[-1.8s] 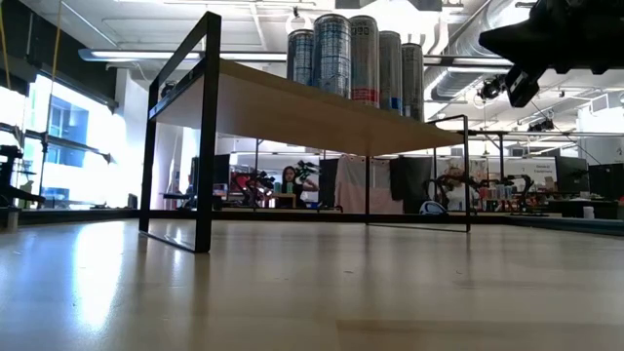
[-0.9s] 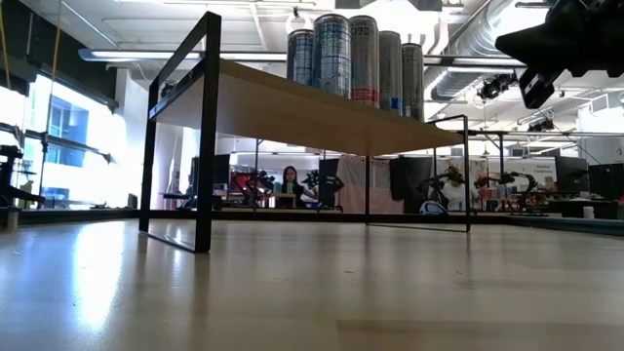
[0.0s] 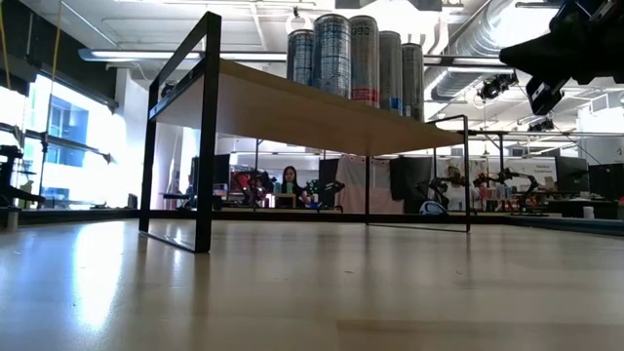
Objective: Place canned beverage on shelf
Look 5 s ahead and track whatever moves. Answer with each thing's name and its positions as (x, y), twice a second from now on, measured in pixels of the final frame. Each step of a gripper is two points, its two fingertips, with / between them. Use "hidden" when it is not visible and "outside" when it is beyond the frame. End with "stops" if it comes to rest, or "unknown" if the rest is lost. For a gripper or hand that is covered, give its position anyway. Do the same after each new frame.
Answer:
robot's left gripper: outside outside outside outside outside outside outside outside outside outside (155, 40)/(155, 40)
robot's right gripper: (500, 57)/(500, 57) (499, 55)/(499, 55) (495, 76)/(495, 76) stops

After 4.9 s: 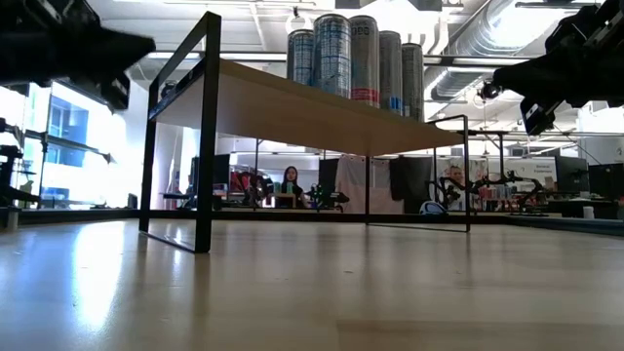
robot's left gripper: (153, 22)/(153, 22) (153, 63)/(153, 63) stops

